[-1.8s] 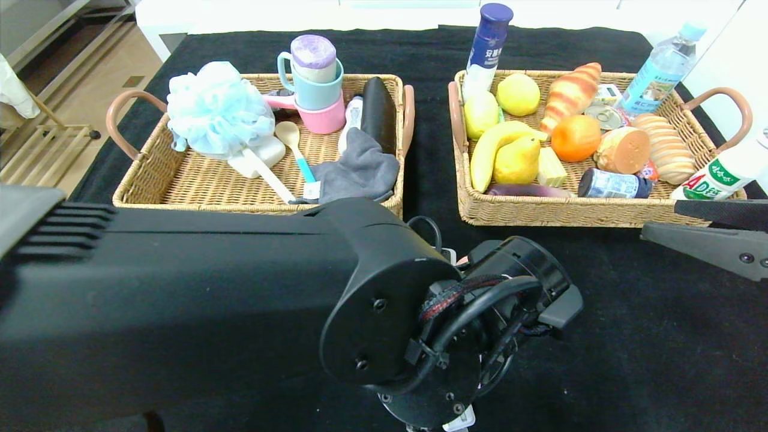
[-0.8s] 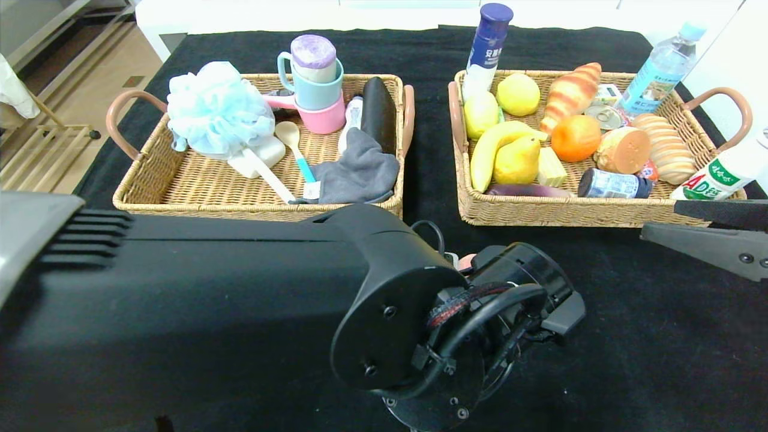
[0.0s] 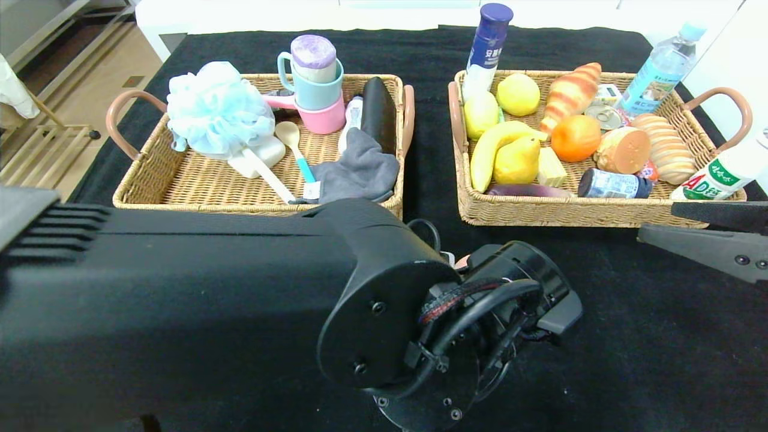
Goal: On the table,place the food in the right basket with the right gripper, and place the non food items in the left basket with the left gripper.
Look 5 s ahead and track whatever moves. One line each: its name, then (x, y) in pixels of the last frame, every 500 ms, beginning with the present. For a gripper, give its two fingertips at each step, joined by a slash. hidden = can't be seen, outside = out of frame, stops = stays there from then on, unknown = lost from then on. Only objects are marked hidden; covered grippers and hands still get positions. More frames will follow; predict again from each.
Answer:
clear plastic case: hidden hidden (350, 341) (319, 251) (283, 174) (261, 130) (256, 121) (272, 135) (306, 168) (311, 173) (311, 173)
robot's left gripper: (408, 357)/(436, 362) (390, 346)/(419, 354) (352, 308)/(381, 320) (321, 233)/(348, 242) (278, 157)/(304, 160) (253, 117)/(276, 116) (247, 110)/(268, 108) (242, 114)/(275, 112) (234, 116)/(283, 113) (232, 117)/(286, 116) (231, 120)/(285, 129)

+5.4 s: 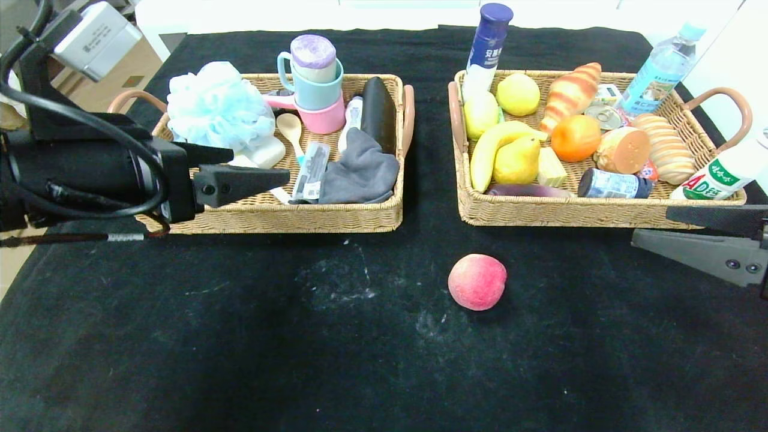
robot's left gripper: (236, 151)/(289, 172) (241, 209)/(292, 252) (232, 235)/(282, 289) (223, 238)/(277, 293) (214, 231)/(269, 289) (222, 235)/(276, 297) (221, 234)/(275, 296) (221, 234)/(274, 297) stops
robot's right gripper: (644, 243)/(671, 220) (630, 254)/(661, 228) (627, 256)/(658, 229) (622, 260)/(659, 231) (596, 281)/(641, 244) (545, 308)/(593, 263) (481, 297)/(537, 255) (450, 289)/(510, 251) (442, 290)/(499, 255) (440, 293)/(495, 259) (445, 289)/(487, 264)

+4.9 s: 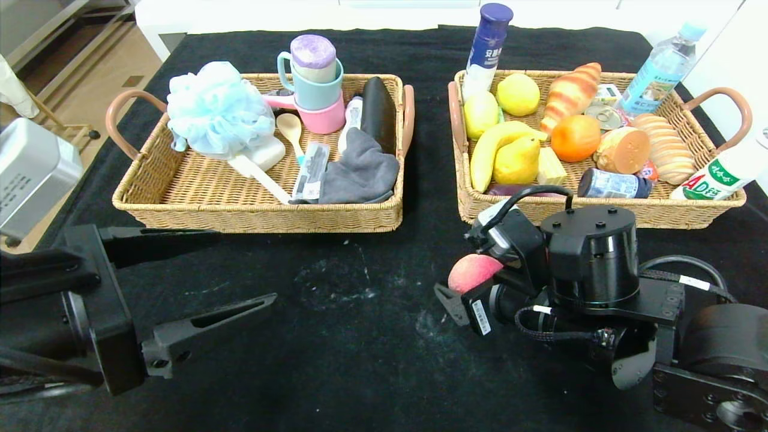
pink peach: (478, 282) (478, 281) (484, 265) (490, 249) (526, 192) (578, 123) (587, 100) (576, 102) (568, 132) (567, 149) (569, 152)
robot's right gripper: (440, 292)/(492, 260) (447, 288)/(485, 265) (447, 287)/(485, 264) (450, 273)/(490, 250) (478, 201)/(523, 183) (544, 126)/(589, 118) (557, 103)/(600, 98) (543, 106)/(583, 101) (536, 111)/(581, 105) (534, 112)/(586, 106) (546, 114)/(603, 106)

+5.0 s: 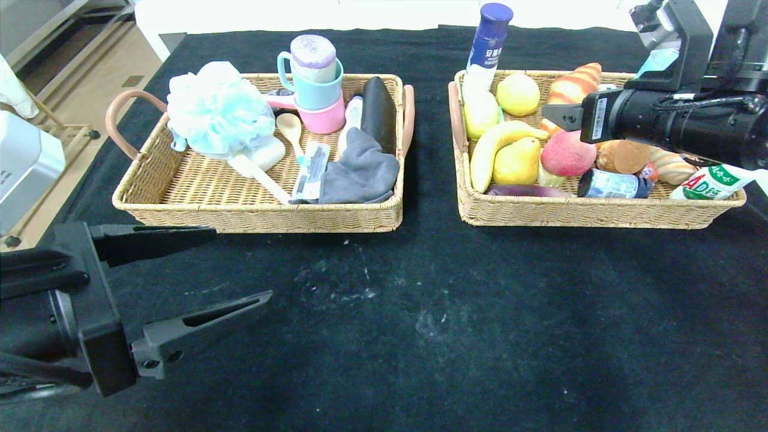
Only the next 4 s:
robot's left gripper: (221, 234)/(274, 299) (213, 230)/(266, 297) (184, 228)/(239, 297) (99, 253)/(162, 324) outside/(27, 398) outside outside outside outside
robot's right gripper: (546, 114)/(603, 106) (584, 141)/(645, 128) (684, 217)/(746, 191) outside outside outside outside outside outside

